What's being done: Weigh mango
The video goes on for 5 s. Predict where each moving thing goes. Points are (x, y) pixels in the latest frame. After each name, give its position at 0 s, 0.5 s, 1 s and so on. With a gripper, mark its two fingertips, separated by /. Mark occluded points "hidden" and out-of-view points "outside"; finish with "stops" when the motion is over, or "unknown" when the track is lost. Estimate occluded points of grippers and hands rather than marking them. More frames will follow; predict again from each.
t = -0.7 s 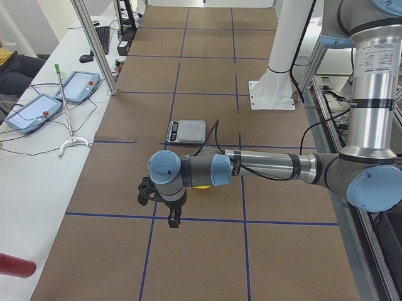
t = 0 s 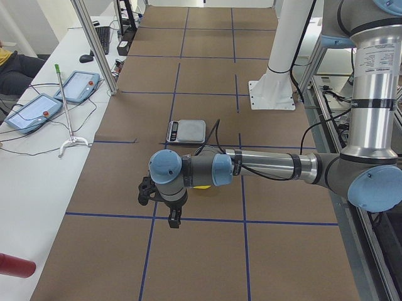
yellow mango: (200, 182) (200, 182) (200, 182) (200, 182) (200, 182) (200, 182) (200, 182) (197, 171) (191, 147) (184, 122) (183, 121)
black robot gripper: (174, 227)/(176, 211) (172, 219)/(174, 203) (171, 210)/(173, 196) (176, 201)/(178, 187) (182, 193)/(183, 181) (187, 192)/(188, 180) (192, 191)/(193, 180) (193, 179)/(193, 169) (187, 153)/(187, 144) (181, 128)/(181, 120) (180, 126)/(180, 118)

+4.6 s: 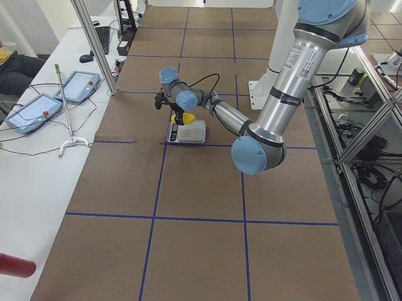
black robot gripper: (180, 124)/(180, 116) (180, 127)/(180, 118) (180, 129)/(181, 121) (179, 134)/(180, 125) (170, 153)/(171, 143) (164, 178)/(166, 167) (163, 214)/(164, 199) (162, 235)/(164, 218) stops

